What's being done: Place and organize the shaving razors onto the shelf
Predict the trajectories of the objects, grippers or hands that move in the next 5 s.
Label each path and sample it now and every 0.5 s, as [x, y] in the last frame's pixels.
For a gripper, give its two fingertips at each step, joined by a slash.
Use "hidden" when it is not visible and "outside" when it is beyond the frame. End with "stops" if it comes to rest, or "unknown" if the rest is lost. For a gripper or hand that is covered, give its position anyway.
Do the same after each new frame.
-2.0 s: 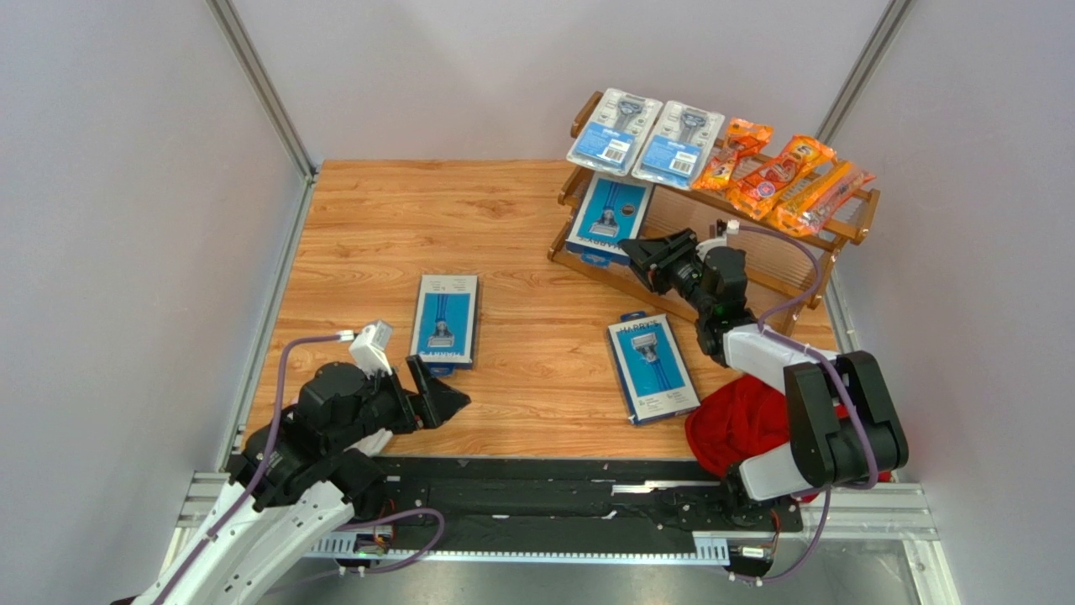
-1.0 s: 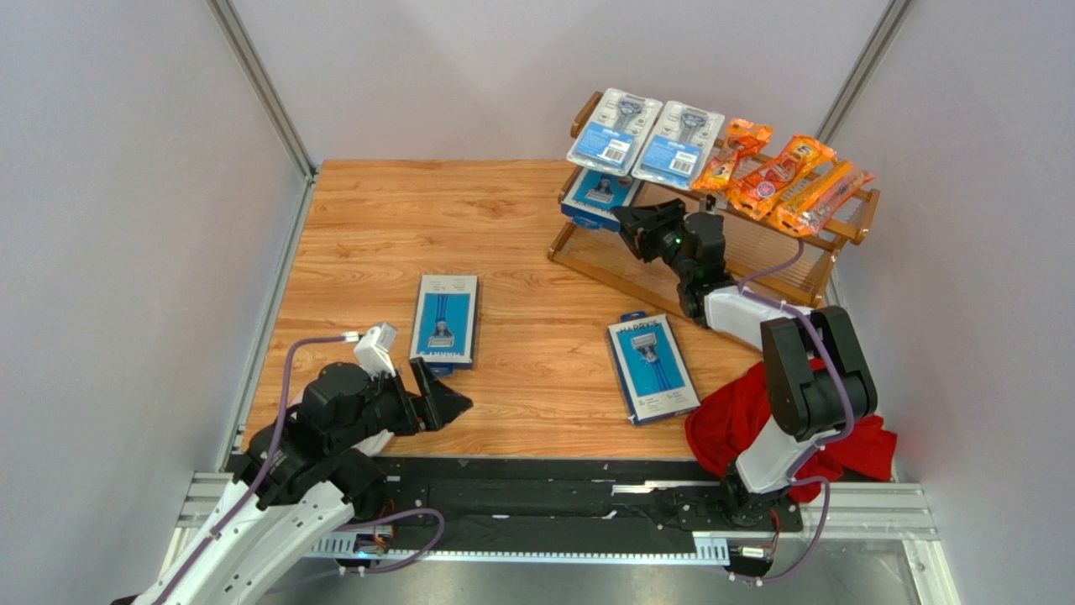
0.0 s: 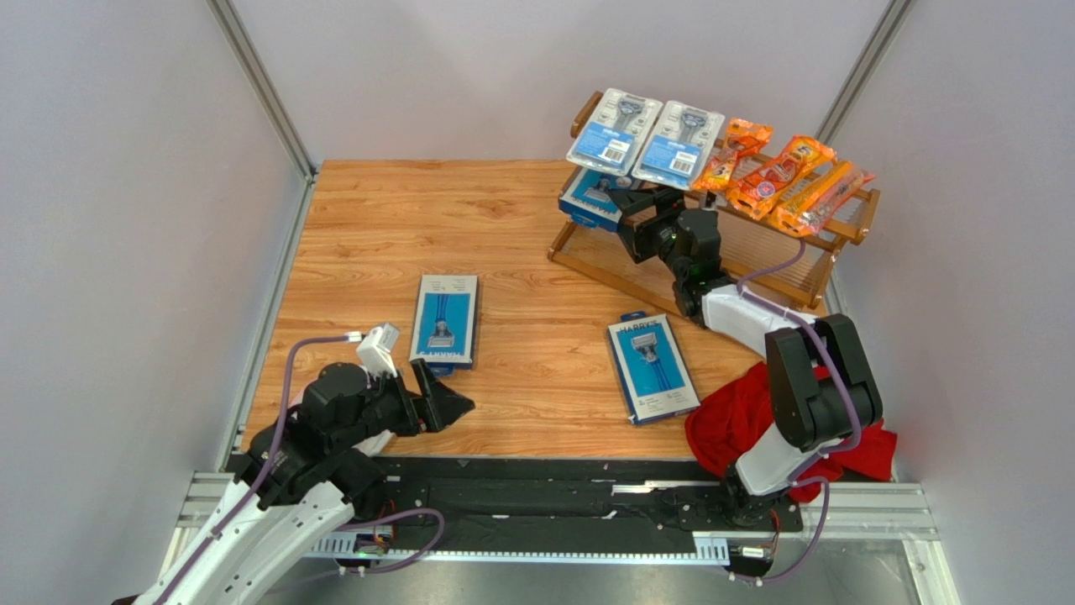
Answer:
blue razor box: [445, 321] [445, 321] [445, 321] [445, 321] [445, 321] [445, 321] [445, 321] [445, 321] [446, 319] [461, 314] [480, 328]
robot's left gripper: [441, 405]/[472, 401] [441, 404]/[472, 401] [441, 402]/[475, 397] [442, 400]/[482, 393] [438, 398]/[474, 382] [436, 396]/[451, 376] [429, 390]/[439, 373] [427, 382]/[434, 369] [421, 367]/[423, 363] [430, 351]/[430, 351] [442, 358]/[442, 358]
robot's right gripper: [614, 190]/[620, 222] [616, 200]/[624, 233] [609, 247]/[622, 280] [601, 292]/[619, 319] [583, 339]/[607, 362] [569, 350]/[593, 371] [555, 371]/[580, 390] [547, 381]/[573, 398] [534, 393]/[562, 409] [519, 393]/[547, 408] [513, 392]/[536, 410]

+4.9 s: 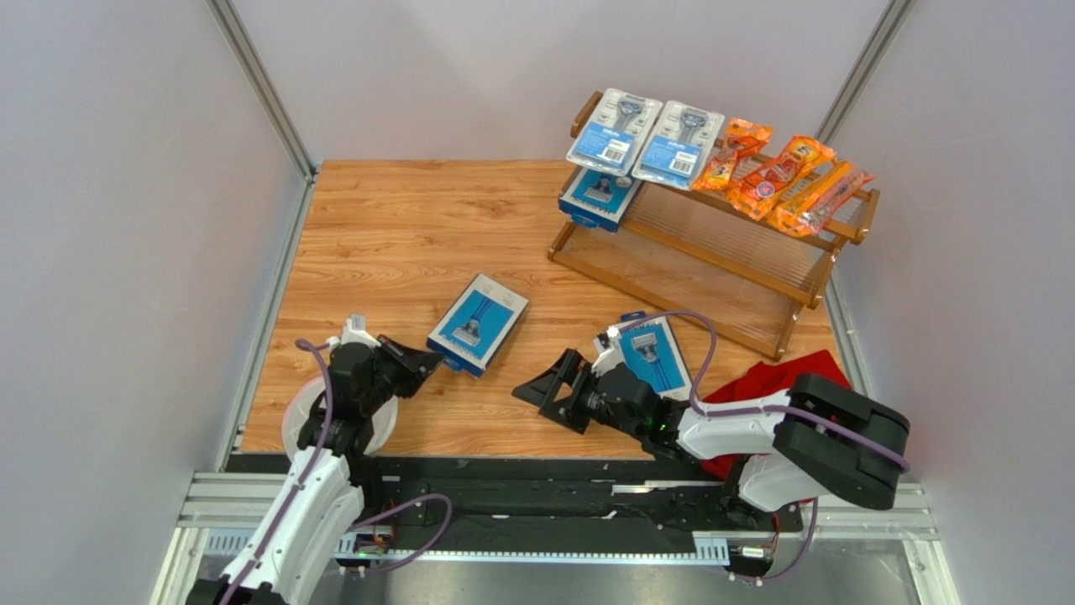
blue razor box: [477, 324] [498, 349] [514, 377] [514, 366] [519, 351] [537, 386] [527, 414] [521, 419] [529, 402] [533, 393] [539, 394]
robot's left gripper: [440, 354]/[440, 354] [454, 379]/[454, 379] [468, 400]/[468, 400] [459, 410]/[467, 402] [445, 390]/[470, 378] [470, 367]/[488, 367] [488, 372]/[497, 375] [498, 373]/[500, 374] [505, 353]/[507, 353] [510, 349]/[512, 349] [501, 341]/[511, 342]
robot's right gripper: [514, 390]/[538, 408] [506, 393]/[521, 416] [504, 391]/[513, 409] [507, 388]/[510, 394] [519, 365]/[525, 368] [550, 419]/[557, 417] [541, 446]/[545, 442] [532, 444]/[546, 435] [563, 440]/[580, 431] [569, 439]/[572, 438] [572, 440]/[576, 438]

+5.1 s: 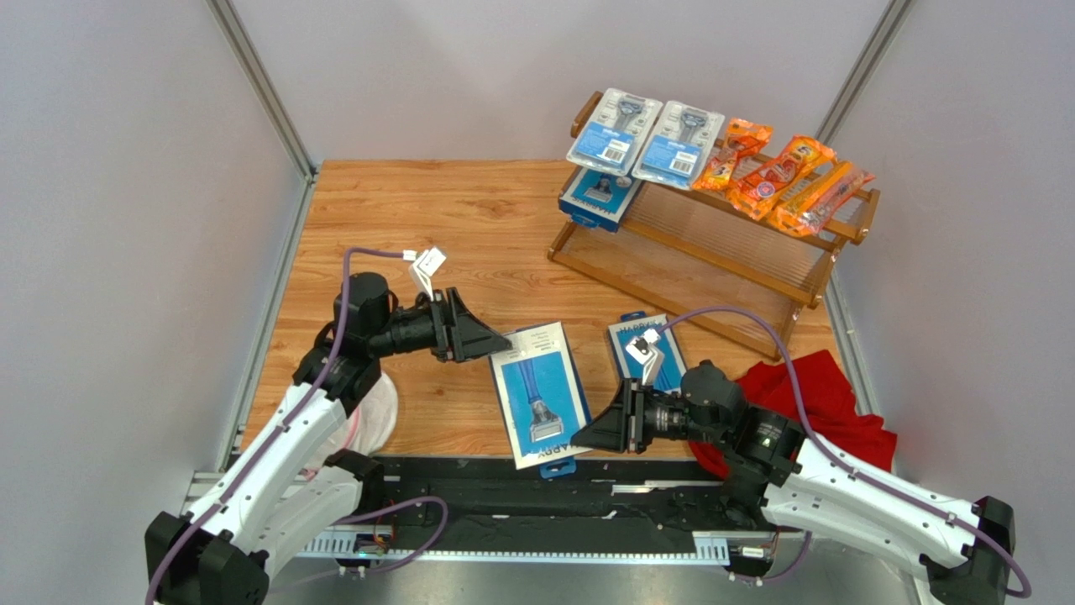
blue razor box: [541, 395] [542, 393] [538, 385] [568, 320] [604, 287] [628, 272] [648, 265] [662, 254] [670, 234] [671, 227] [665, 218]
robot's left gripper: [496, 340]/[510, 342] [435, 343]/[473, 342] [410, 341]/[453, 341] stops
robot's right gripper: [574, 440]/[578, 439] [578, 441]/[584, 441] [567, 433]/[573, 433] [586, 366]/[590, 368] [619, 329]/[622, 333] [642, 314]/[644, 319] [659, 303]/[661, 309] [671, 291]/[673, 297] [677, 268]/[678, 274] [679, 258]/[679, 265] [670, 244]/[671, 251]

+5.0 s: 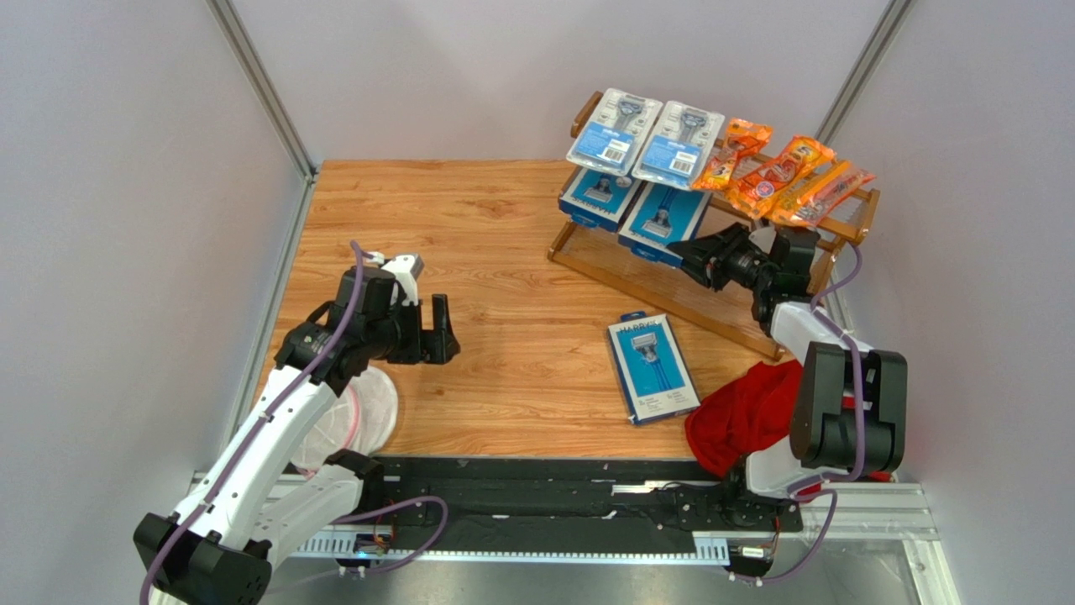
blue razor box: [652, 368] [652, 368] [652, 368] [652, 368] [652, 368] [652, 368] [652, 368] [648, 367] [605, 354] [595, 351] [595, 350]
robot's left gripper: [415, 346]/[458, 348] [416, 346]/[458, 348] [417, 347]/[460, 348] [418, 347]/[460, 349] [419, 347]/[461, 349] [438, 358]/[476, 357] [453, 372]/[486, 368] [480, 380]/[509, 373] [502, 377]/[530, 367] [550, 347]/[579, 337] [576, 336]/[603, 327]
robot's right gripper: [671, 244]/[672, 251] [671, 238]/[672, 250] [672, 230]/[676, 254] [672, 242]/[680, 270] [672, 266]/[684, 294] [668, 328]/[687, 351] [674, 360]/[700, 391] [667, 354]/[692, 382] [605, 356]/[636, 371] [598, 347]/[630, 366] [595, 336]/[626, 355]

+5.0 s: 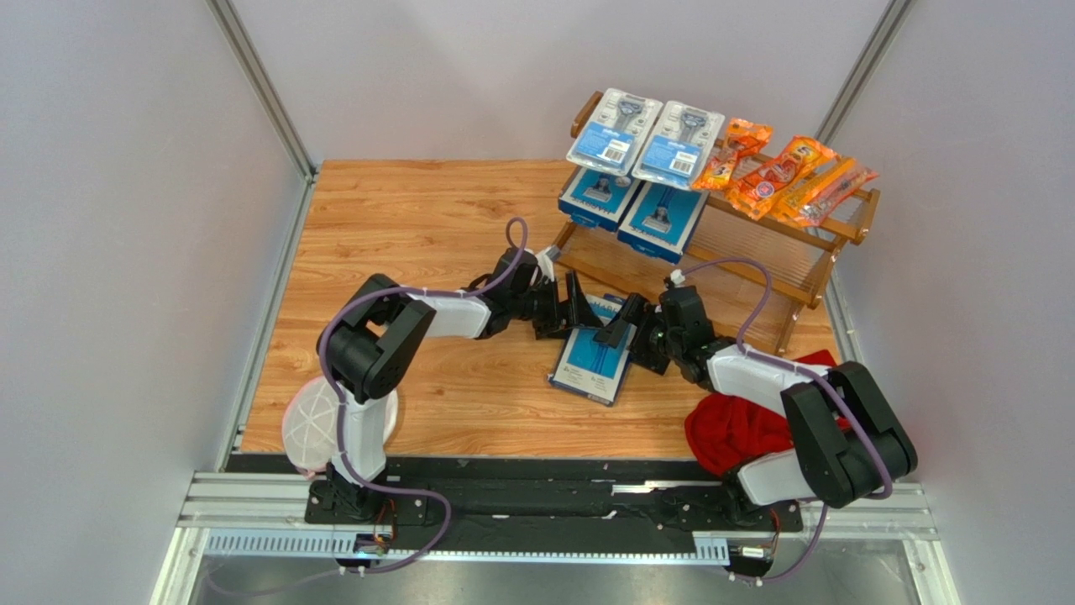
blue razor box: [595, 350] [591, 370] [590, 388] [583, 347] [582, 335] [594, 328] [605, 341] stops
robot's left gripper: [577, 336]/[604, 328] [581, 378]/[591, 375] [573, 388]/[580, 386] [563, 342]/[569, 341] [564, 331]/[568, 330] [574, 325]/[577, 323] [587, 337]/[590, 335] [588, 336]/[591, 334] [581, 341]/[589, 336] [519, 334]/[550, 335] [471, 356]/[509, 356]
robot's right gripper: [595, 337]/[626, 355] [591, 351]/[621, 365] [601, 344]/[632, 355] [626, 364]/[655, 372] [621, 392]/[635, 396] stops

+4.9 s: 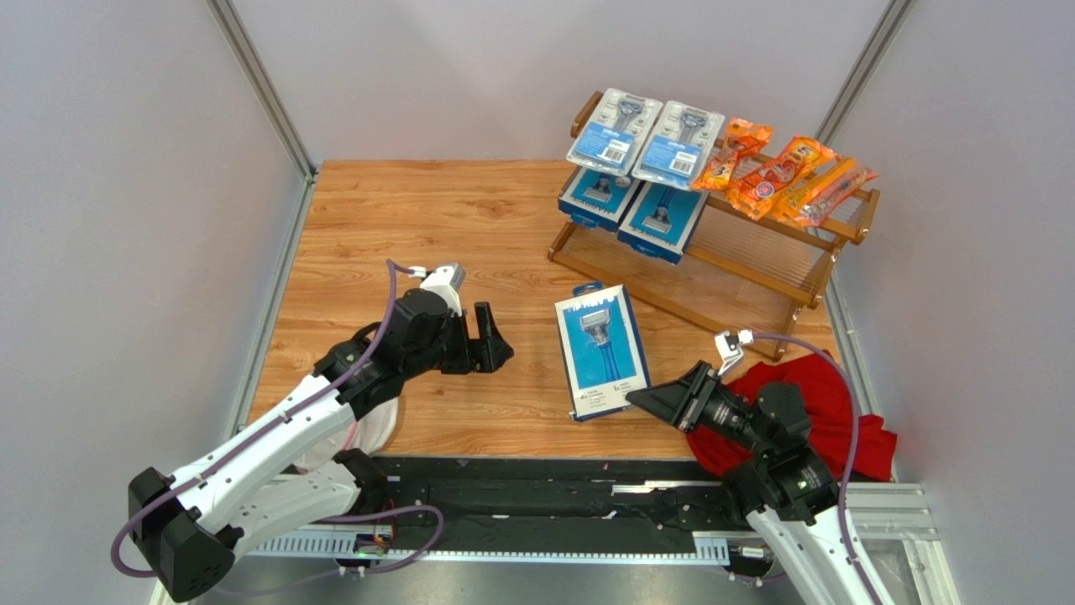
blue razor box: [601, 351] [614, 327] [631, 307] [649, 292] [664, 284] [686, 272] [705, 260] [721, 254] [733, 251] [737, 245] [728, 241]
robot's left gripper: [473, 351]/[511, 350] [465, 371]/[504, 371] [463, 377]/[501, 377] [461, 381]/[499, 381] [460, 384]/[499, 384] [460, 385]/[498, 385] [459, 386]/[497, 386] [460, 388]/[498, 388] [461, 389]/[499, 389] [465, 391]/[502, 391] [470, 392]/[506, 393]
robot's right gripper: [627, 396]/[631, 398] [635, 369]/[640, 373] [644, 351]/[649, 356] [663, 336]/[666, 343] [680, 325]/[682, 332] [697, 311]/[697, 319] [717, 295]/[716, 305] [739, 279]/[737, 289] [747, 279]/[745, 290] [751, 274]/[750, 285] [737, 269]/[738, 280]

